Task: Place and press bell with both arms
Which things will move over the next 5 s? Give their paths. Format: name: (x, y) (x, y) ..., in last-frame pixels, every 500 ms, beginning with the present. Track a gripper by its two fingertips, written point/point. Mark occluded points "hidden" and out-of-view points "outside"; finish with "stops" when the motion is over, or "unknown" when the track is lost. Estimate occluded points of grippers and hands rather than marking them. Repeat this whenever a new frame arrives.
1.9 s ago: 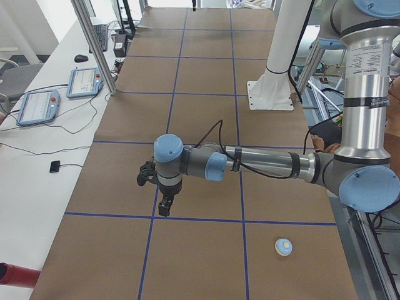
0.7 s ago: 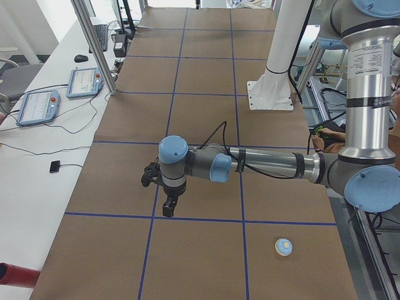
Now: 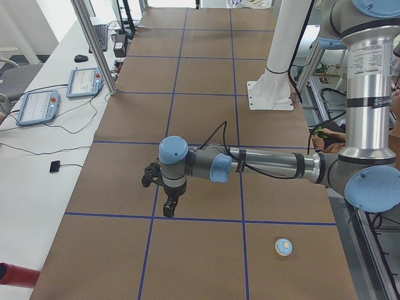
robot's left gripper: (171, 215)/(180, 195) (182, 222)/(190, 202) (222, 241)/(226, 219) (254, 247)/(254, 225) (264, 254)/(265, 232) (268, 255)/(270, 233) (271, 252)/(272, 231) (277, 255)/(278, 234) (279, 256)/(280, 234) stops

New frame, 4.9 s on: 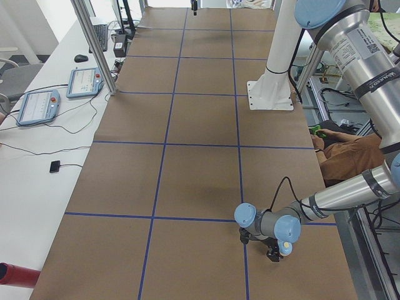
blue bell: (284, 247) (284, 247) (285, 237) (279, 220) (252, 183) (230, 149) (210, 118) (192, 88) (194, 87) (196, 89) (197, 91)
robot's left gripper: (281, 257)/(282, 236) (282, 256)/(283, 238) (283, 253)/(283, 238) (284, 227)/(284, 213) (259, 192)/(260, 179) (216, 150)/(218, 140) (194, 108)/(195, 99) (191, 92)/(191, 85) (193, 91)/(192, 85) (195, 94)/(194, 88) (196, 95)/(195, 89)

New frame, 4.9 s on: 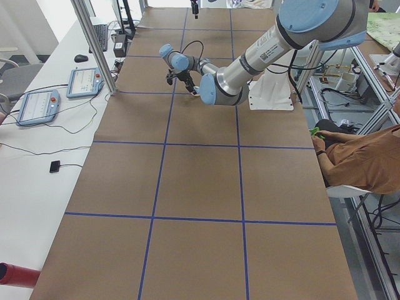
robot's left gripper: (196, 94)/(195, 89) (197, 95)/(196, 89) (197, 95)/(196, 89) (193, 91)/(192, 82) (180, 83)/(179, 73) (168, 106)/(170, 94) (164, 138)/(170, 125) (165, 145)/(171, 132) stops
robot's right gripper: (197, 21)/(195, 16) (197, 21)/(195, 16) (197, 21)/(195, 16) (197, 20)/(194, 16) (193, 28)/(191, 25) (192, 50)/(192, 47) (200, 73)/(200, 73) (199, 85)/(199, 85) (197, 87)/(197, 87) (196, 90)/(196, 90) (191, 80)/(191, 80)

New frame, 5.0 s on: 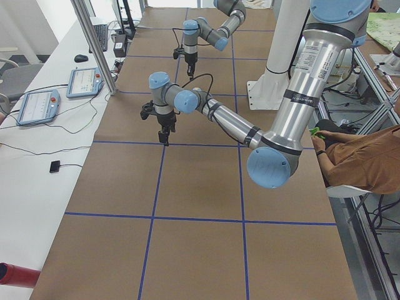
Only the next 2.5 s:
robot's left gripper: (167, 146)/(173, 133) (172, 149)/(179, 136) (172, 160)/(181, 146) (171, 176)/(181, 160) (173, 197)/(182, 177) (175, 203)/(182, 182)
robot's right gripper: (191, 81)/(191, 81) (188, 54)/(188, 54) (188, 34)/(188, 31) (193, 17)/(192, 13) (198, 12)/(196, 7) (200, 10)/(199, 5)

